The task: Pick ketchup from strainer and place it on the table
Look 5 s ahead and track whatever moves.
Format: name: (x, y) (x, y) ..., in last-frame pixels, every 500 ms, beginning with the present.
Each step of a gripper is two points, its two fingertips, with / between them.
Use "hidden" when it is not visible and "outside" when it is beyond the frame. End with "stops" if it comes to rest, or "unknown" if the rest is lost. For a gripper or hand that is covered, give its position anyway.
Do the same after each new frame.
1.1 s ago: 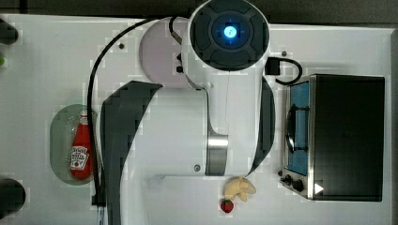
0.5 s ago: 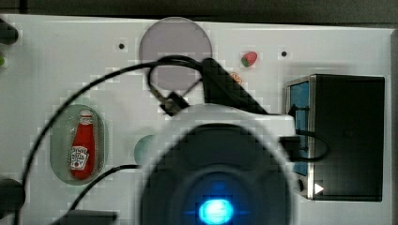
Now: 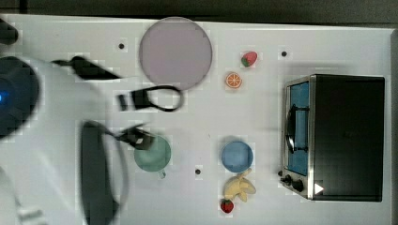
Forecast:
red ketchup bottle: hidden (83, 146) (83, 146) (82, 145) (82, 144) (81, 143) (78, 143) (74, 148) (83, 130) (104, 100) hidden
gripper: (143, 136)/(104, 115) (84, 159)/(47, 152) (52, 163)/(15, 163) (80, 164)/(49, 165) (83, 164)/(54, 165) (97, 161)/(72, 160) (87, 158)/(68, 157) (81, 169)/(60, 164) (66, 163)/(42, 159) (103, 126)/(78, 120) (180, 101)/(157, 90)

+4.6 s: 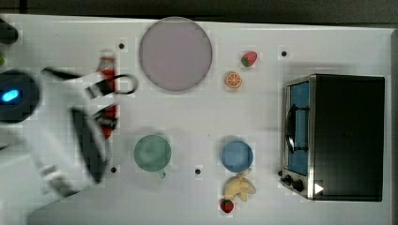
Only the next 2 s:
gripper: (111, 120)/(85, 113) (189, 101)/(167, 89) (229, 119)/(209, 106) (225, 132)/(207, 122) (224, 137)/(202, 123)

